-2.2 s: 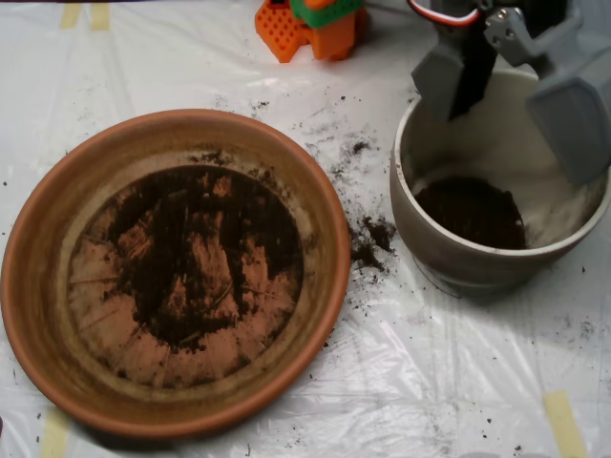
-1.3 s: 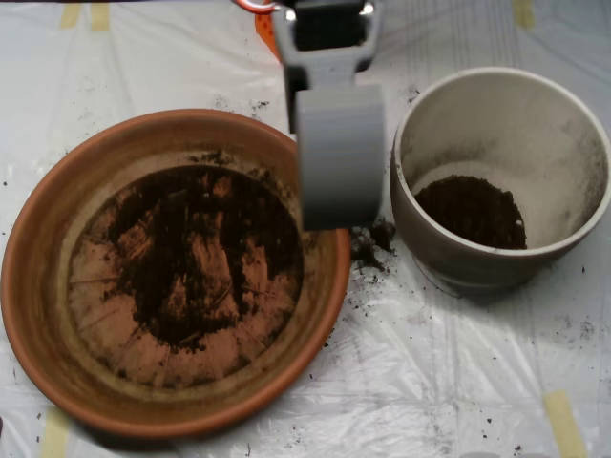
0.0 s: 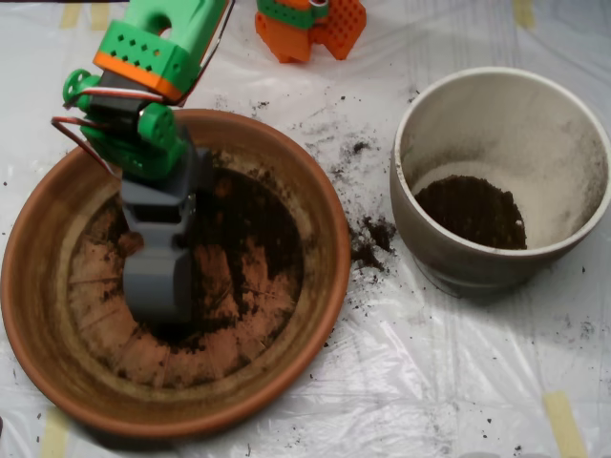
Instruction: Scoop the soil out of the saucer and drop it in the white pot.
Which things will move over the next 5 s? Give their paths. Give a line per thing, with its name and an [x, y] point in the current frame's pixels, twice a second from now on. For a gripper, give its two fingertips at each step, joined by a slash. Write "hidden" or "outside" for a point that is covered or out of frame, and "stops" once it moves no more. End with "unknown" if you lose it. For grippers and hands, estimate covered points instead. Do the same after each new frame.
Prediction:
gripper: [186, 212]/[166, 317] [169, 222]/[145, 314] [155, 228]/[136, 284] [165, 222]/[162, 234] [212, 202]/[212, 202] [231, 193]/[231, 193] [373, 141]/[373, 142] [488, 114]/[523, 124] [477, 119]/[556, 147] [366, 136]/[385, 175] [227, 202]/[222, 262]

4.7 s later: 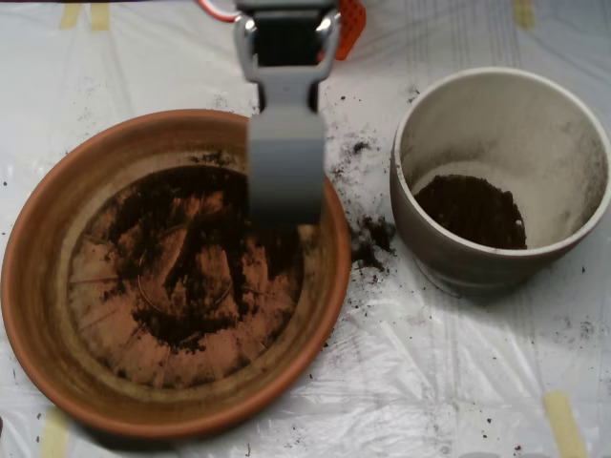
gripper: [285, 163]/[282, 212] [232, 208]/[237, 269] [250, 214]/[284, 283] [250, 220]/[283, 266] [242, 206]/[265, 230] [225, 201]/[228, 203] [245, 196]/[246, 198] [286, 183]/[287, 184] [417, 153]/[418, 154] [468, 135]/[561, 163] [426, 116]/[501, 152]

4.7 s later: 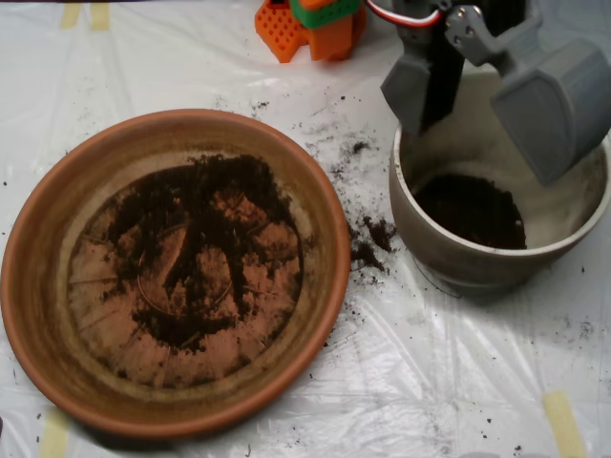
gripper: [459, 128]/[560, 157] [349, 130]/[369, 180] [200, 190]/[142, 248] [155, 192]/[79, 241] [145, 194]/[85, 234] [142, 196]/[114, 216] [170, 196]/[166, 200] [203, 195]/[203, 195] [232, 195]/[232, 195] [317, 166]/[317, 166] [463, 121]/[464, 121]

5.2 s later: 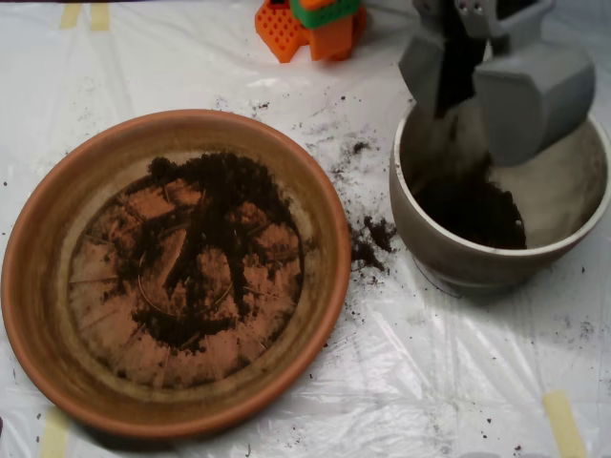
dark soil: [209, 230] [209, 230] [209, 230] [209, 230] [209, 230] [209, 230] [209, 230] [211, 227] [212, 222] stops
gripper: [477, 119]/[527, 139] [465, 113]/[553, 154] [277, 158]/[258, 231] [208, 190]/[169, 285] [197, 217]/[160, 325] [186, 237]/[151, 342] [187, 244]/[159, 336] [200, 228]/[186, 282] [201, 210]/[193, 238] [219, 195]/[219, 195] [245, 199]/[245, 199]

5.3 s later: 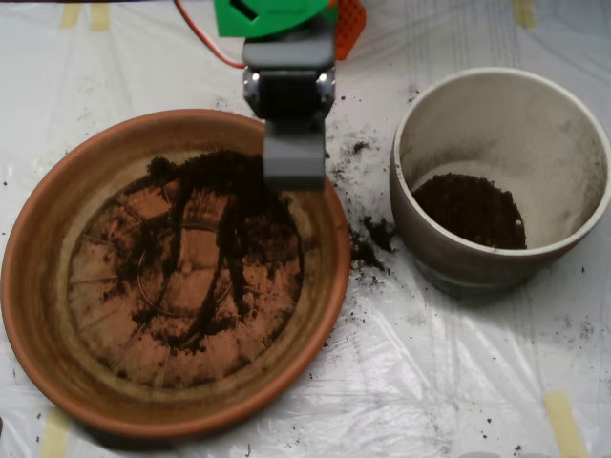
gripper: [300, 176]/[300, 176] [440, 131]/[440, 131] [461, 117]/[558, 159] [385, 130]/[429, 189] [256, 180]/[236, 266] [229, 212]/[198, 313] [222, 232]/[189, 338] [214, 250]/[187, 347] [240, 232]/[231, 282] [232, 213]/[229, 241] [243, 198]/[243, 201]

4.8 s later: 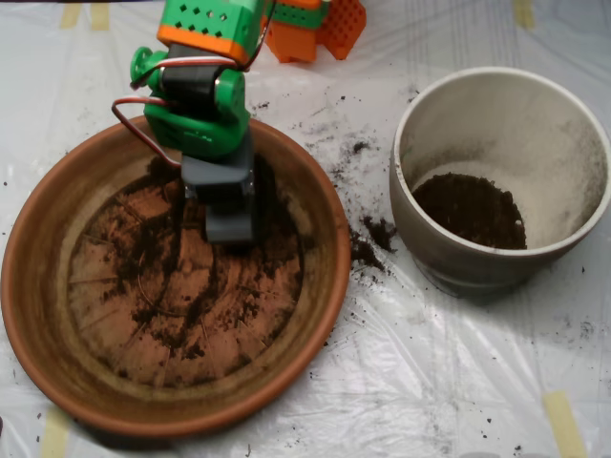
gripper: [236, 206]/[235, 222] [246, 194]/[246, 194] [252, 196]/[252, 196] [304, 178]/[304, 178] [363, 154]/[363, 154] [483, 134]/[518, 150] [477, 129]/[575, 176] [332, 154]/[346, 231] [234, 190]/[216, 276] [227, 224]/[209, 316] [260, 233]/[249, 320]

